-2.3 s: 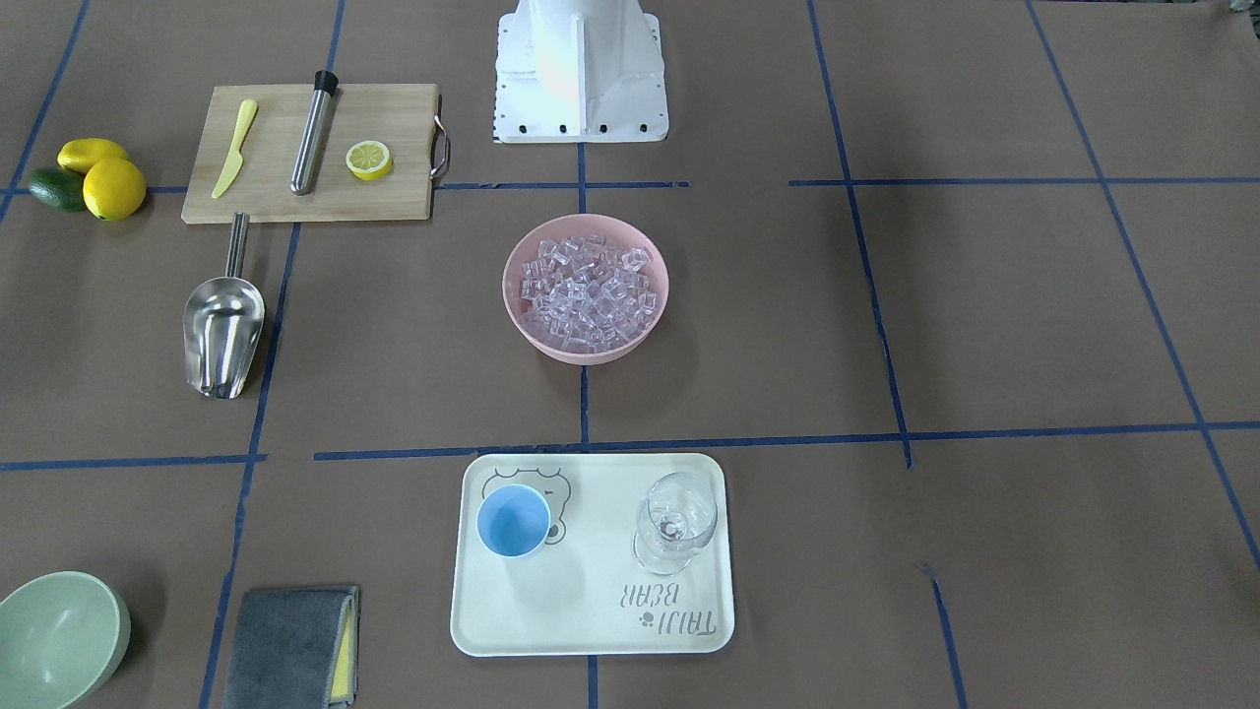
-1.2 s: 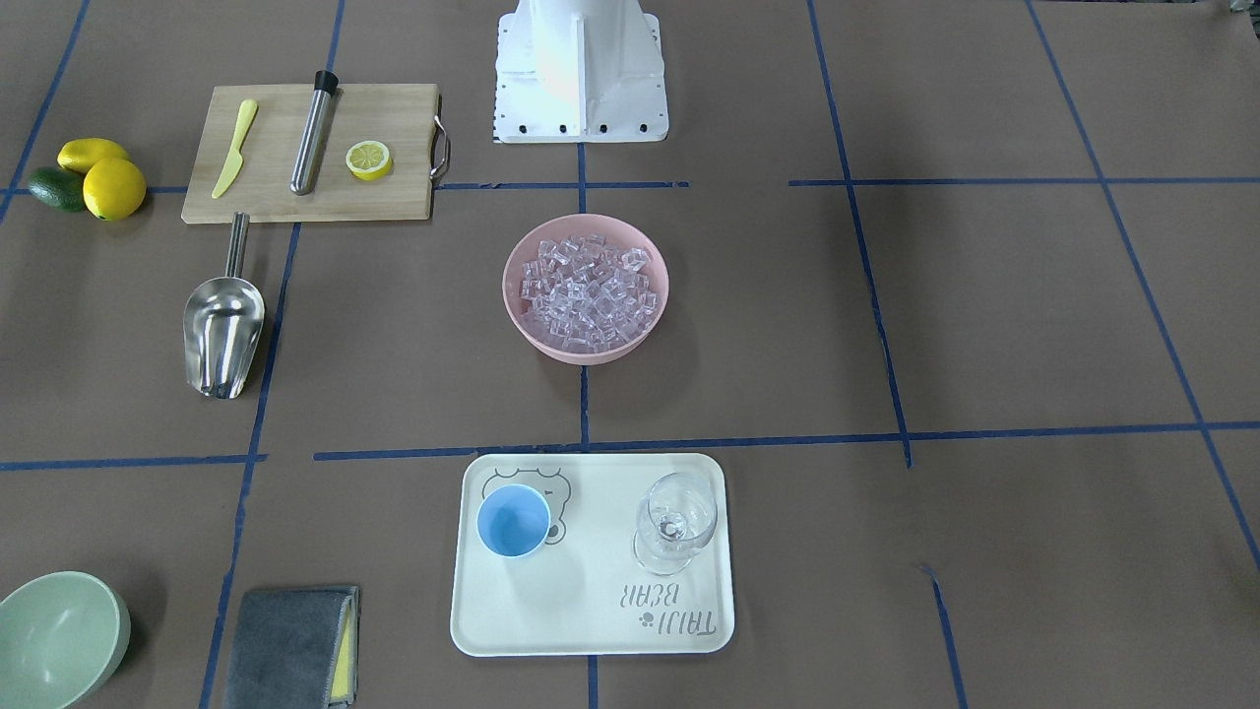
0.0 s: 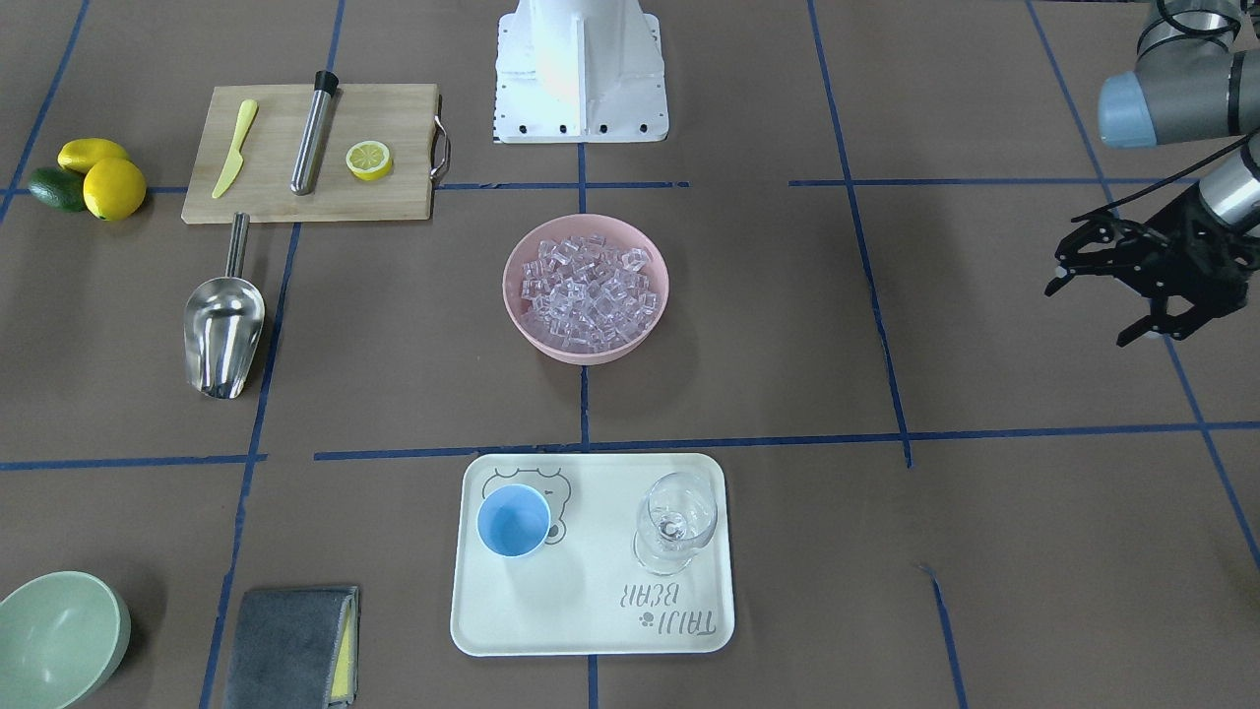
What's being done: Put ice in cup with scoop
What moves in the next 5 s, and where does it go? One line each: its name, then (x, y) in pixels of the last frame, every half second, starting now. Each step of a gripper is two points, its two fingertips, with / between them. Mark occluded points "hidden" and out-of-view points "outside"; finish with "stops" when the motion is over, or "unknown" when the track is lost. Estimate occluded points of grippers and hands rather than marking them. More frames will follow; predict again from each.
robot's left gripper: (1118, 346)/(1051, 299) (946, 332)/(903, 272) (828, 316)/(802, 251) (775, 331)/(762, 264) (757, 357)/(747, 290) (741, 350)/(734, 285) (713, 363)/(704, 305) (703, 335)/(697, 274) (685, 315)/(679, 254) (676, 327)/(667, 265) (670, 326)/(661, 265)
robot's right gripper: outside outside outside outside outside outside outside outside outside outside (85, 180)/(2, 186)

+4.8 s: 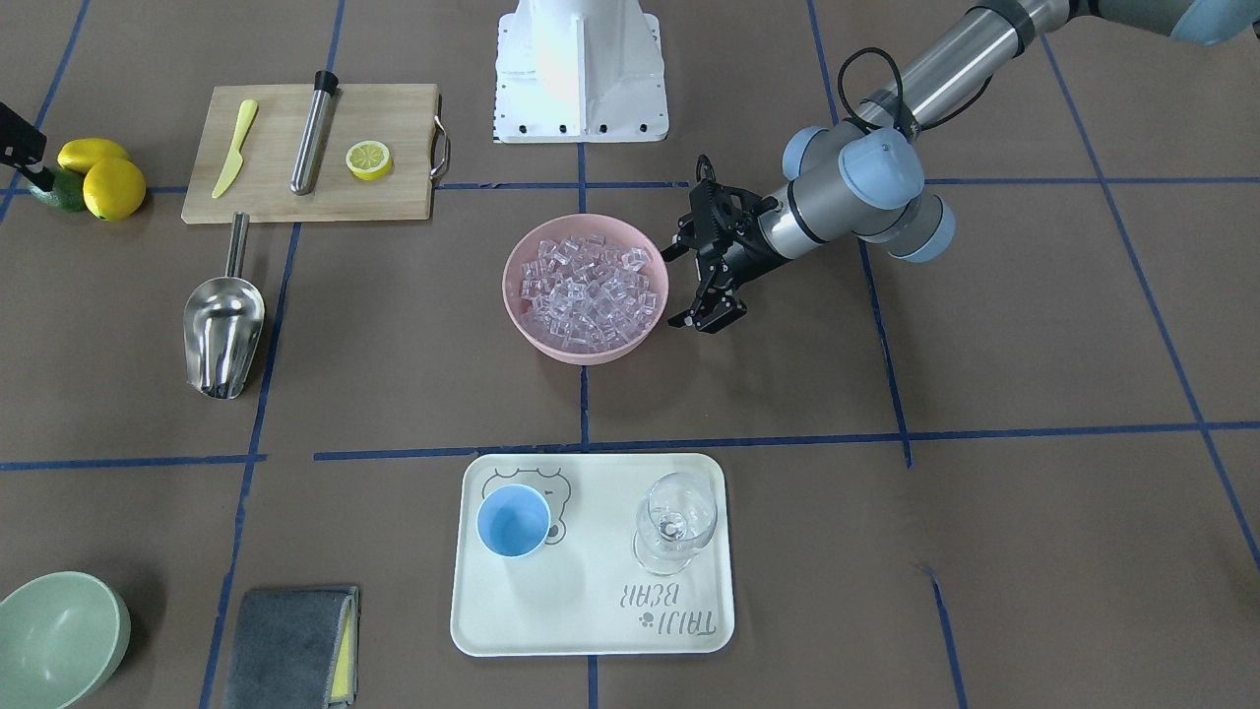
metal scoop: (224, 323) (224, 323) (224, 323) (224, 323) (223, 323) (216, 319) (227, 316) (300, 311) (373, 293) (441, 244) (467, 229)
robot's right gripper: (47, 184)/outside (150, 184)/(72, 185) (223, 218)/(151, 217) (267, 235)/(204, 231) (268, 233)/(227, 231) (260, 229)/(244, 228) (247, 218)/(231, 217) (266, 222)/(248, 225) (341, 203)/(324, 209) (375, 152)/(359, 158) (393, 134)/(378, 140)

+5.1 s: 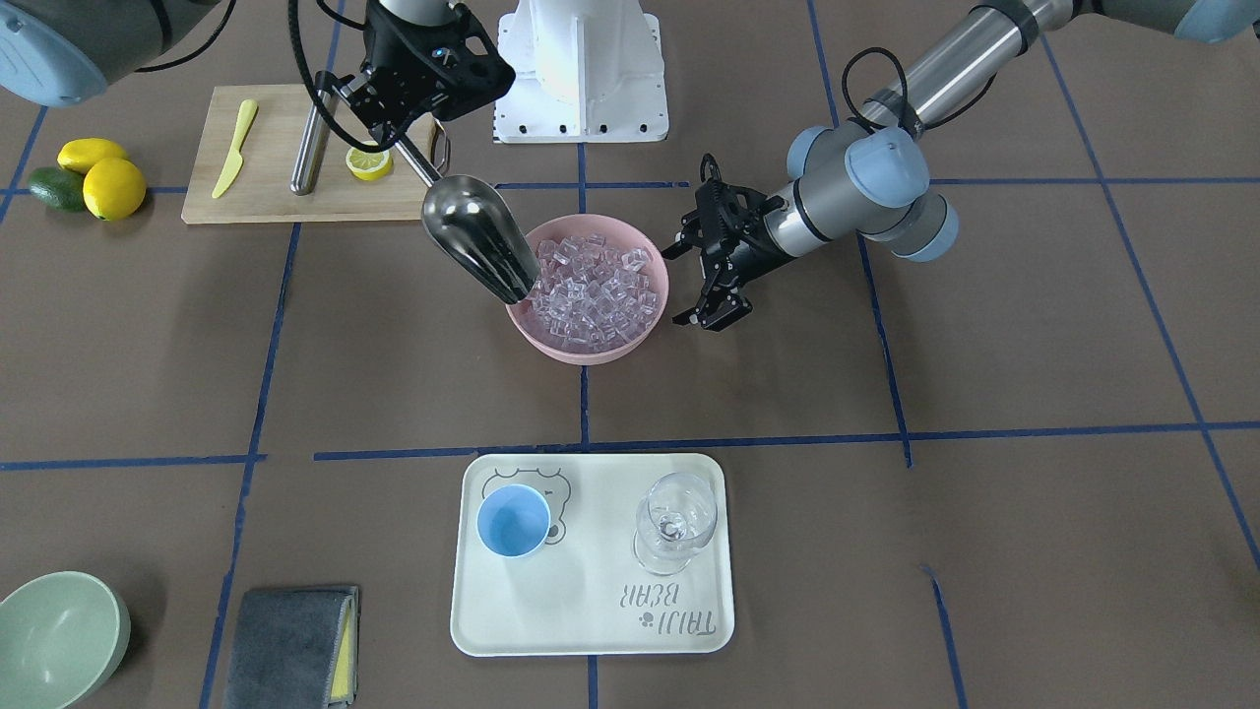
metal scoop: (470, 226) (494, 228) (501, 228) (507, 228) (519, 236) (539, 255) (551, 260) (554, 251) (556, 243) (510, 264) (464, 286)
a few clear ice cubes: (571, 297) (571, 297) (571, 297) (571, 297) (575, 300) (584, 306) (593, 304) (603, 293) (611, 282) (558, 315) (505, 347)
robot's right gripper: (395, 132)/(380, 139) (413, 130)/(400, 137) (429, 125)/(416, 132) (431, 120)/(419, 127) (455, 136)/(443, 143) (471, 173)/(460, 181) (462, 187)/(452, 195) (455, 181)/(444, 190) (461, 179)/(450, 189) (453, 158)/(440, 168) (422, 163)/(404, 171)

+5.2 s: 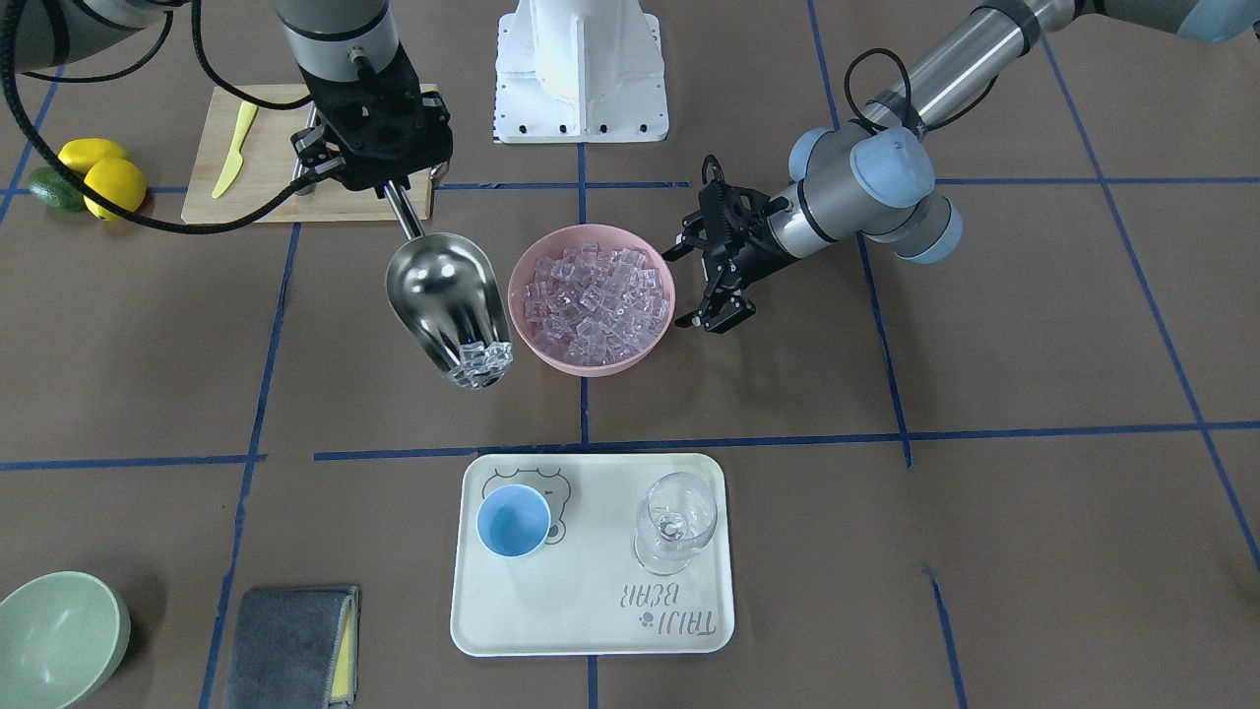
metal scoop: (443, 295) (445, 349) (447, 398) (449, 404) (433, 401) (417, 398) (417, 398) (406, 396) (362, 383) (252, 353) (190, 345)
a few clear ice cubes: (480, 362) (477, 420) (475, 473) (486, 475) (500, 503) (514, 532) stops
robot's right gripper: (403, 183)/(384, 190) (397, 242)/(377, 247) (406, 278)/(386, 283) (383, 284)/(364, 292) (353, 274)/(334, 283) (330, 274)/(311, 284) (327, 274)/(308, 284) (328, 271)/(308, 281) (301, 256)/(279, 264) (238, 212)/(214, 215) (205, 210)/(182, 211)

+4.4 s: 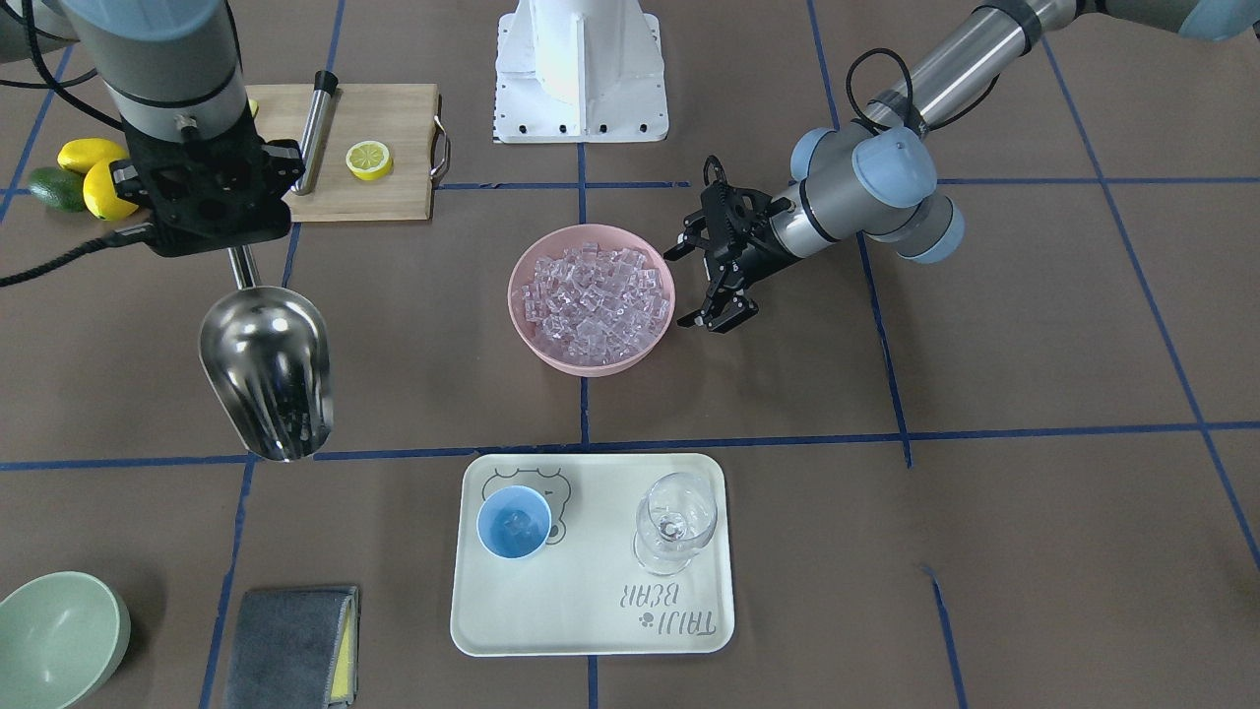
metal scoop: (264, 354) (202, 346) (169, 339) (191, 334) (213, 328) (229, 325) stops
robot's left gripper: (681, 326)/(668, 265) (678, 326)/(666, 264) (676, 325)/(664, 263) (674, 325)/(663, 263) (674, 325)/(663, 263) (674, 325)/(663, 263) (675, 325)/(663, 263) (684, 329)/(671, 267) (735, 350)/(717, 288) (803, 361)/(780, 295) (915, 402)/(882, 334)
robot's right gripper: (247, 218)/(223, 222) (208, 208)/(186, 209) (204, 221)/(184, 220) (240, 218)/(223, 218) (250, 228)/(234, 228) (256, 230)/(241, 229) (284, 231)/(232, 232) (225, 276)/(147, 276) (16, 276)/outside outside outside

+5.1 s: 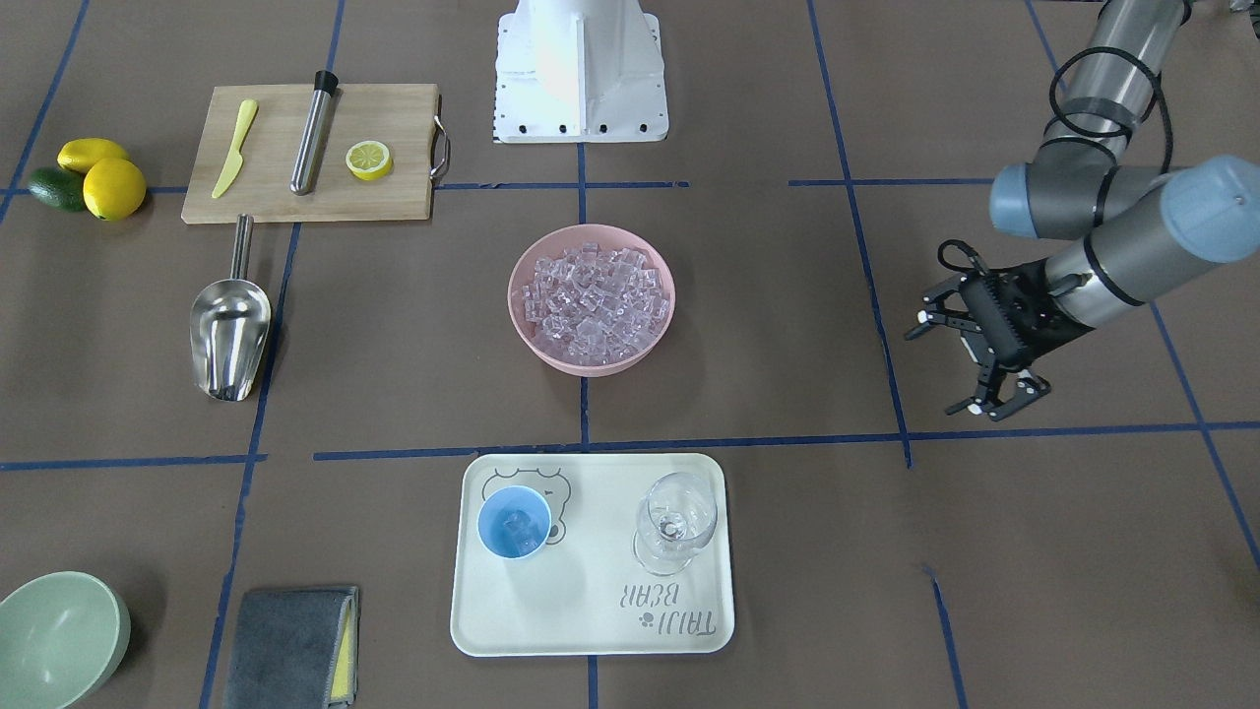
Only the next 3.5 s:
robot's left gripper: (949, 414)/(913, 346) (1205, 446)/(1138, 377) outside outside outside outside outside outside

